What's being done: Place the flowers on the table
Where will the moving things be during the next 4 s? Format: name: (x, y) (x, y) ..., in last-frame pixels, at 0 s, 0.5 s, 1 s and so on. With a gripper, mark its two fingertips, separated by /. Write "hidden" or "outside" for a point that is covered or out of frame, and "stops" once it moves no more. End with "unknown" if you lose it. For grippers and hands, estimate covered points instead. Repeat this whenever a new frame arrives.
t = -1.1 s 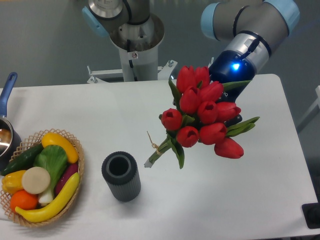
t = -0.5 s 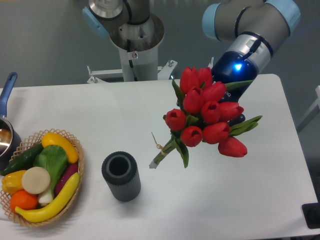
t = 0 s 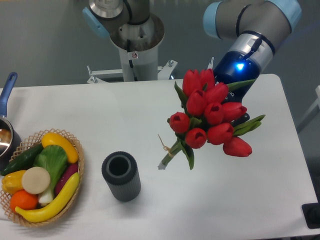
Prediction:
red tulip bouquet: (211, 118) (215, 129) (205, 137) (205, 140) (208, 141) (209, 146) (204, 153) (200, 159) (199, 164)
gripper: (198, 143)/(180, 130) (210, 151)/(192, 142) (214, 152)/(198, 144) (211, 151)/(199, 144) (221, 146)/(212, 138) (222, 149)/(215, 140) (213, 157)/(207, 147) (214, 160)/(205, 146) (214, 164)/(199, 142)

